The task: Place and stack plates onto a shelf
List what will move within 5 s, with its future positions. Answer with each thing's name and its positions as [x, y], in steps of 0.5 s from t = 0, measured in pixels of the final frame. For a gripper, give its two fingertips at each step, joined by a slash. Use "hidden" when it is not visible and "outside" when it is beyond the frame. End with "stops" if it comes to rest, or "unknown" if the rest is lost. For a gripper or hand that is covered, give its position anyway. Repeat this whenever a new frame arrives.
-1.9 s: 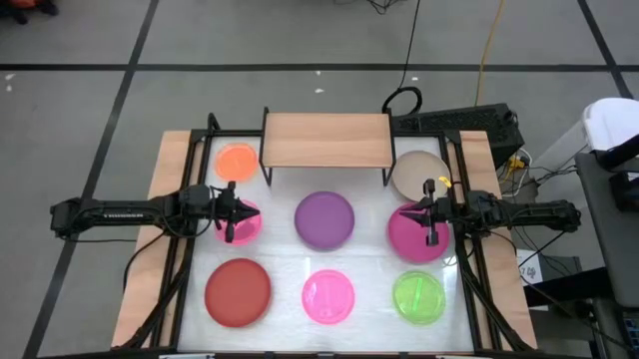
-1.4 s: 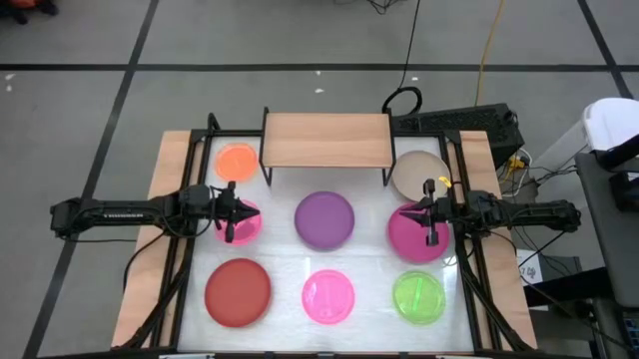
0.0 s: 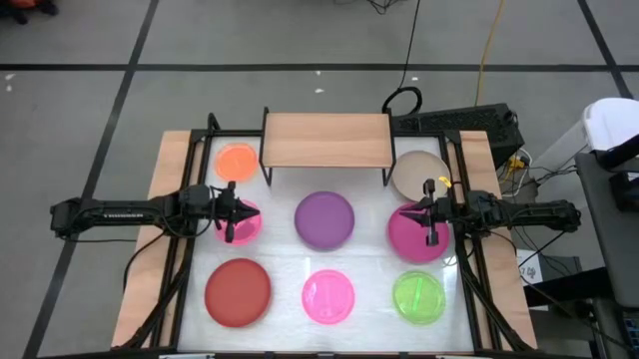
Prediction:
robot's right gripper: [399, 214]/[399, 212] [399, 214]/[399, 212] [399, 214]/[399, 212] [399, 214]/[399, 212] [399, 214]/[399, 212] [399, 214]/[399, 212] [399, 214]/[399, 212] [399, 214]/[399, 212] [405, 206]/[405, 204] [427, 190]/[426, 188] [400, 199]/[399, 197]

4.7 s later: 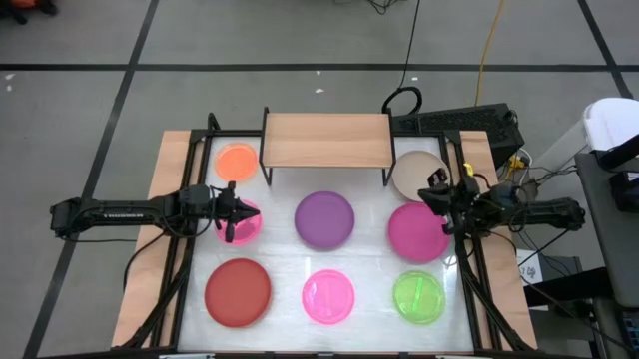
purple plate: [324, 220] [324, 220] [324, 220] [325, 220] [325, 220] [325, 219] [335, 200] [348, 162] [354, 130] [351, 135] [350, 136]
robot's right gripper: [417, 192]/[417, 190] [390, 212]/[390, 211] [362, 223]/[362, 221] [343, 234]/[342, 223] [341, 244]/[340, 234] [342, 240]/[342, 232] [335, 241]/[335, 241] [347, 175]/[347, 175] [340, 157]/[340, 157] stops

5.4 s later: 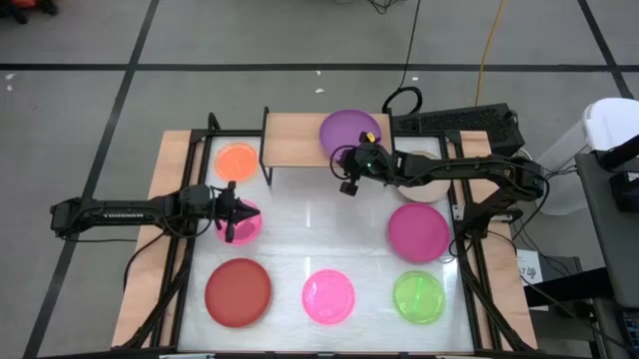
red plate: [238, 292] [238, 292] [238, 292] [238, 292] [238, 292] [238, 292] [238, 292] [238, 292] [238, 292] [238, 292] [247, 281]
robot's left gripper: [260, 213]/[260, 214] [260, 213]/[260, 214] [260, 213]/[260, 214] [260, 213]/[260, 214] [260, 213]/[260, 214] [260, 213]/[260, 214] [259, 199]/[258, 200] [250, 198]/[250, 199] [264, 216]/[264, 217] [261, 255]/[258, 263] [258, 260]/[254, 270]
robot's right gripper: [338, 160]/[339, 156] [341, 158]/[343, 153] [344, 158]/[346, 154] [359, 153]/[361, 149] [361, 192]/[362, 186] [357, 198]/[358, 193] [362, 200]/[362, 194] [364, 207]/[364, 201] stops

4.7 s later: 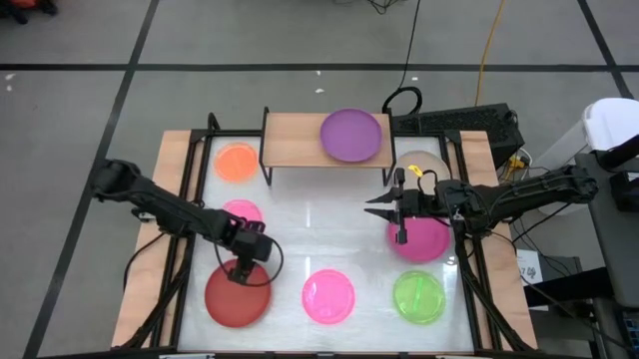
red plate: [238, 292] [253, 274] [269, 256] [302, 199] [338, 141] [344, 129] [342, 131] [342, 131] [342, 131] [345, 131] [348, 128]
robot's left gripper: [261, 255]/[257, 266] [257, 263]/[255, 268] [267, 246]/[267, 247] [293, 159]/[293, 159] [330, 101]/[330, 102] [335, 89]/[337, 94] [327, 75]/[330, 85] [289, 91]/[291, 103] [304, 126]/[307, 135] [309, 128]/[312, 137] [311, 127]/[315, 136]

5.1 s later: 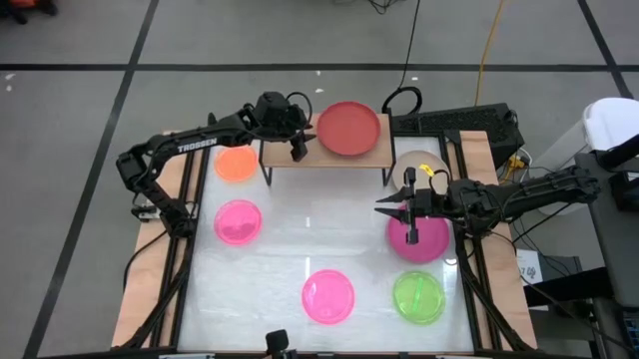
magenta plate: [418, 232] [418, 232] [418, 232] [419, 232] [421, 232] [422, 231] [413, 215] [387, 224] [368, 223] [348, 222] [332, 221]
beige plate: [420, 177] [420, 177] [420, 177] [420, 177] [420, 177] [420, 177] [420, 166] stops
robot's left gripper: [312, 127]/[315, 136] [298, 123]/[300, 134] [266, 144]/[267, 157] [272, 164]/[273, 175] [274, 170]/[274, 181] stops
robot's right gripper: [375, 208]/[375, 202] [377, 205]/[377, 200] [383, 218]/[384, 213] [391, 231]/[392, 227] [389, 242]/[392, 237] [392, 240]/[397, 231] [395, 240]/[396, 238] [378, 248]/[378, 248] [356, 209]/[356, 209] [353, 201]/[353, 201] [353, 251]/[350, 243]

